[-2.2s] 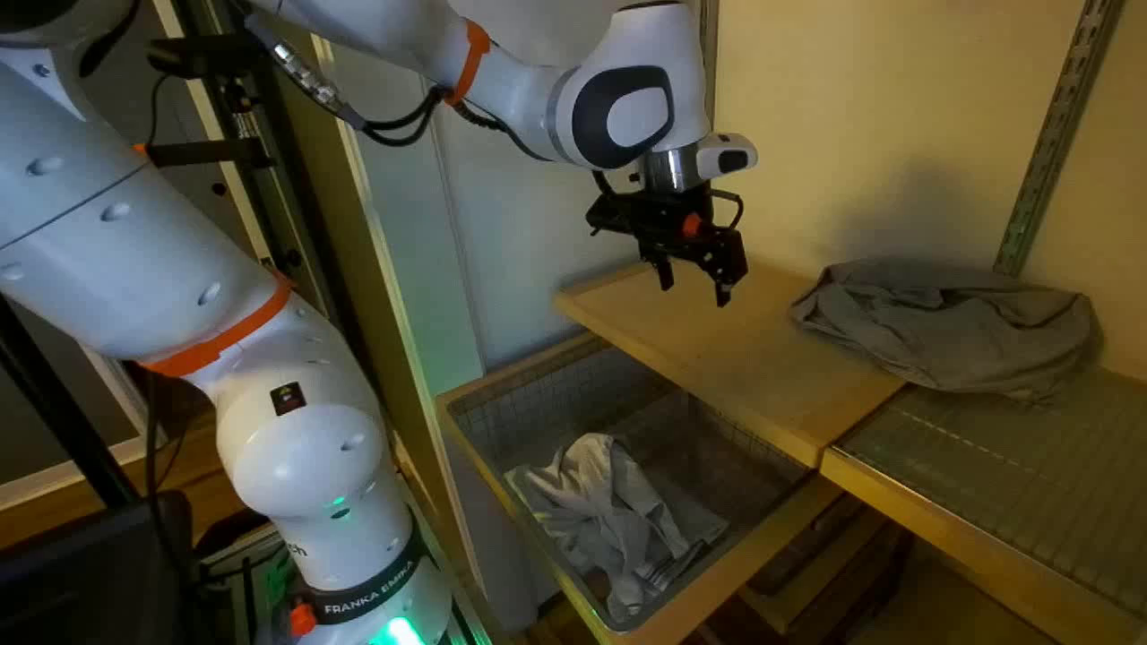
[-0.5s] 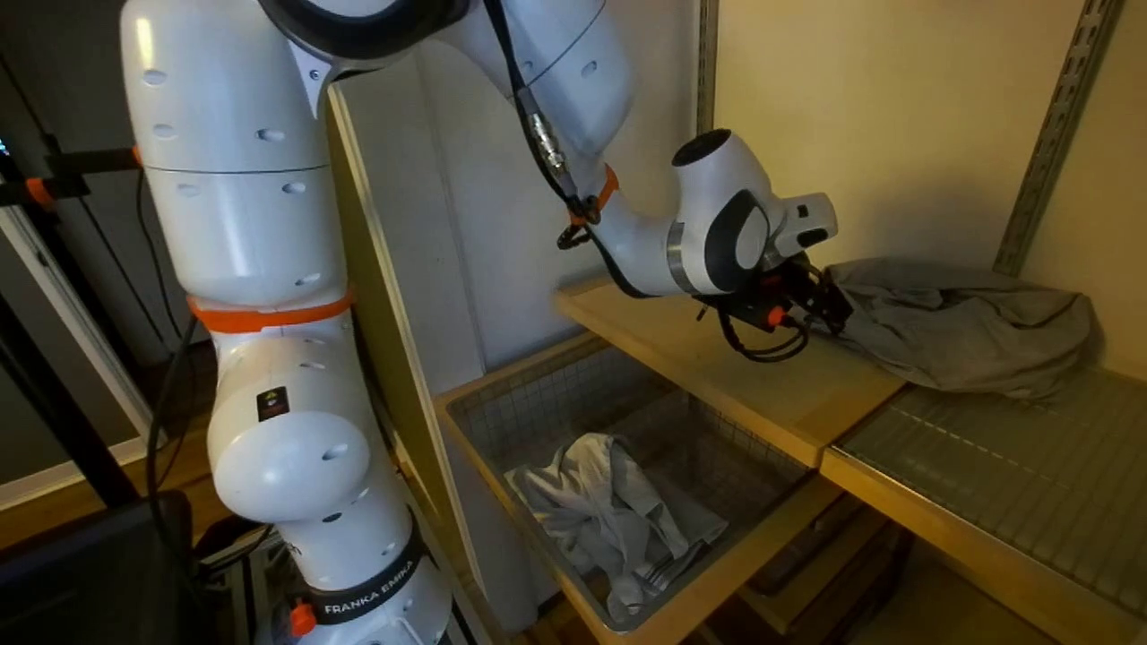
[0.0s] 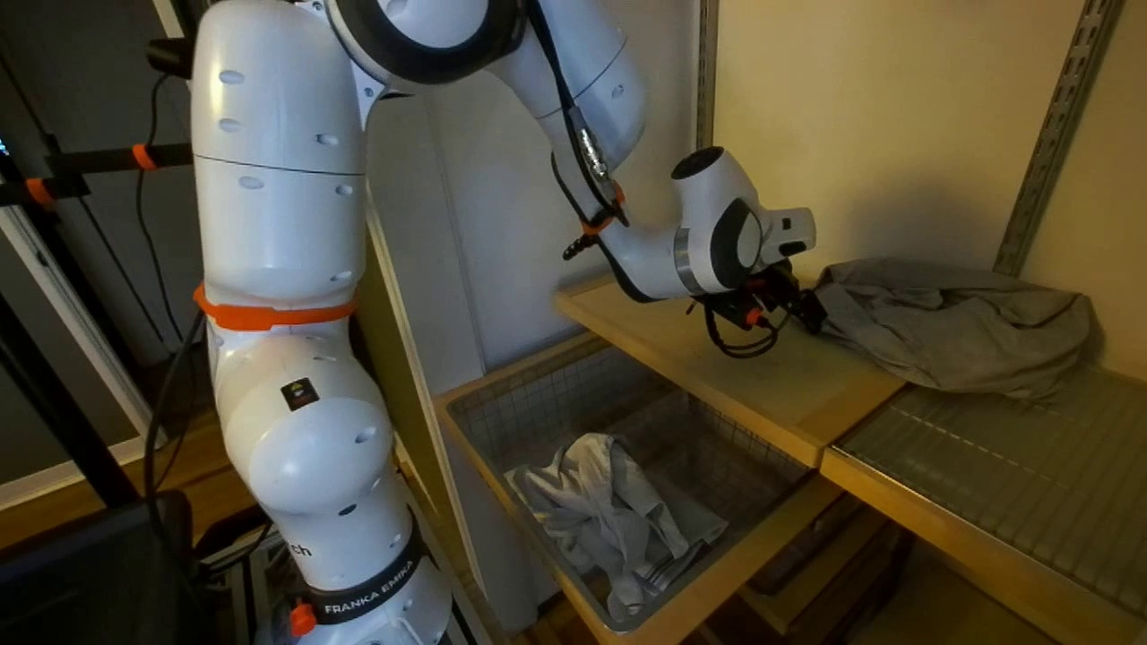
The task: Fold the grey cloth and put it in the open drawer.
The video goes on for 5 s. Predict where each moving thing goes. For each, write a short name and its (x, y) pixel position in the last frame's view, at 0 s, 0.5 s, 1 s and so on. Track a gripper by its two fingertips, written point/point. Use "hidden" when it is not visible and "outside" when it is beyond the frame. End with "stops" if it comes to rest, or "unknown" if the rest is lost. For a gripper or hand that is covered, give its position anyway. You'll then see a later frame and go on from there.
grey cloth: (948, 326) (948, 326) (948, 325) (917, 320) (867, 313) (812, 305) (782, 303) (788, 307) stops
gripper: (814, 329)/(773, 309) (819, 328)/(794, 314) (801, 320)/(798, 318) (754, 306)/(753, 305) (668, 246)/(667, 245) (642, 226)/(641, 225) (756, 228)/(755, 227) (819, 279)/(817, 279) (850, 324)/(842, 320) (856, 255)/(823, 242) (803, 255)/(761, 236)

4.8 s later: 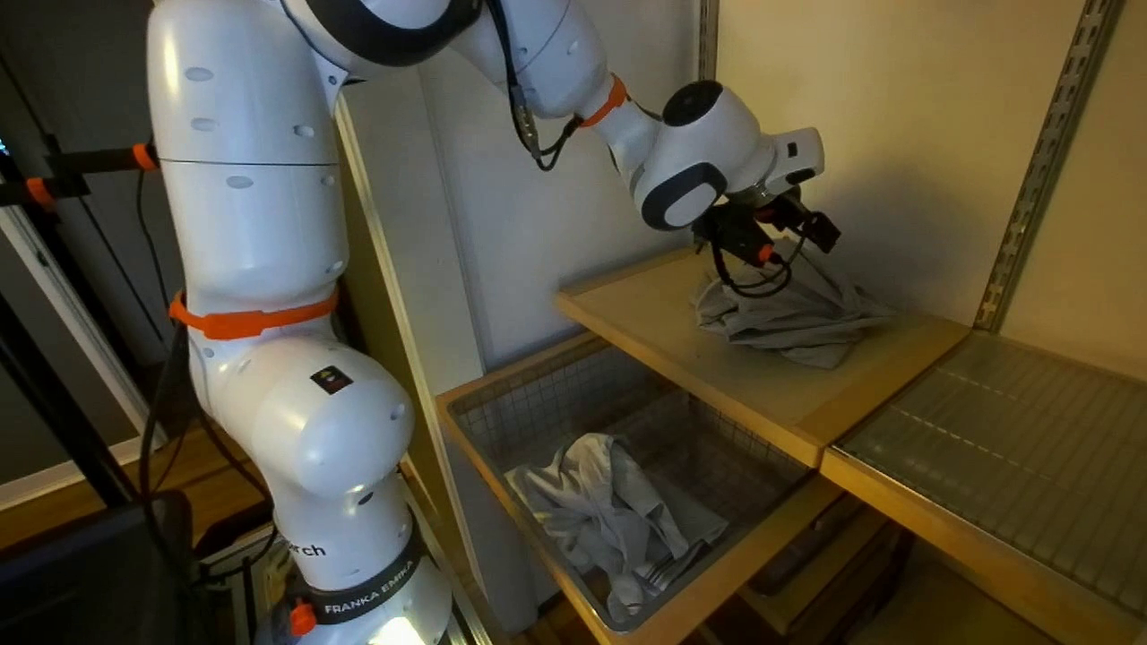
grey cloth: (792, 308) (792, 308) (792, 308) (792, 308) (794, 307) (796, 309) (769, 322) (681, 326) (586, 324) (566, 358) (570, 382)
gripper: (827, 247)/(784, 228) (767, 277)/(726, 256) (773, 296)/(728, 280) (777, 307)/(733, 293) (777, 319)/(736, 308) (771, 320)/(754, 315) (738, 324)/(735, 323) (656, 304)/(653, 302) (585, 278)/(582, 276) (577, 278)/(574, 276) (573, 316)/(570, 314)

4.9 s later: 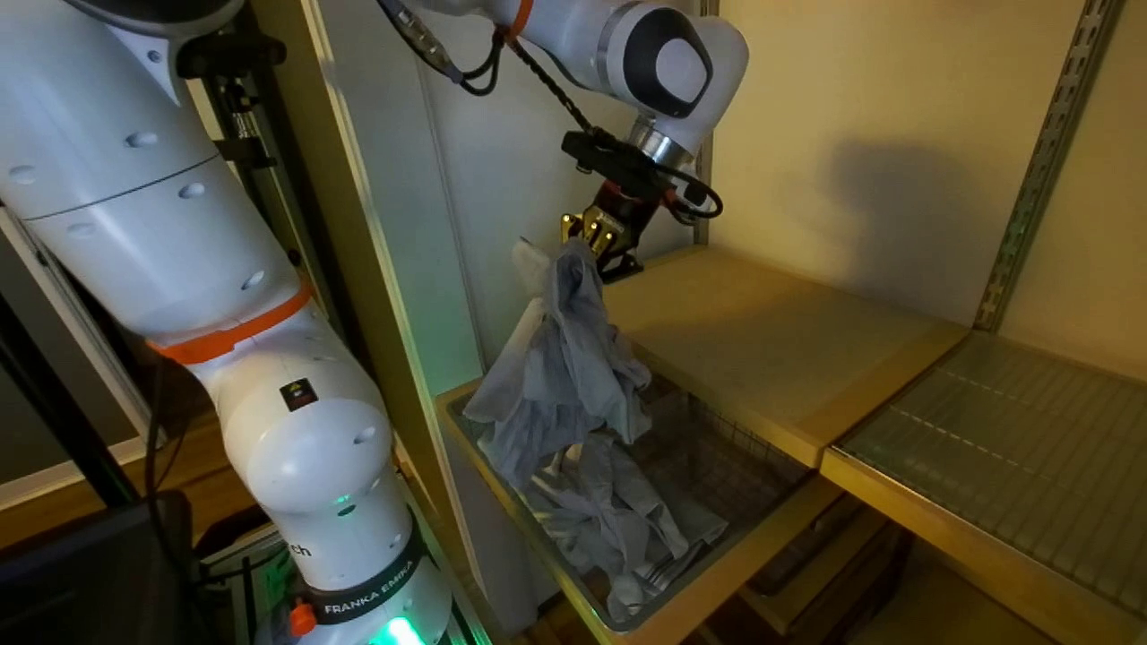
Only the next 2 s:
grey cloth: (563, 371) (591, 411) (604, 440) (615, 468) (625, 493)
gripper: (570, 301)/(568, 299) (600, 349)/(597, 347) (627, 367)/(623, 366) (650, 366)/(630, 359) (683, 319)/(633, 308)

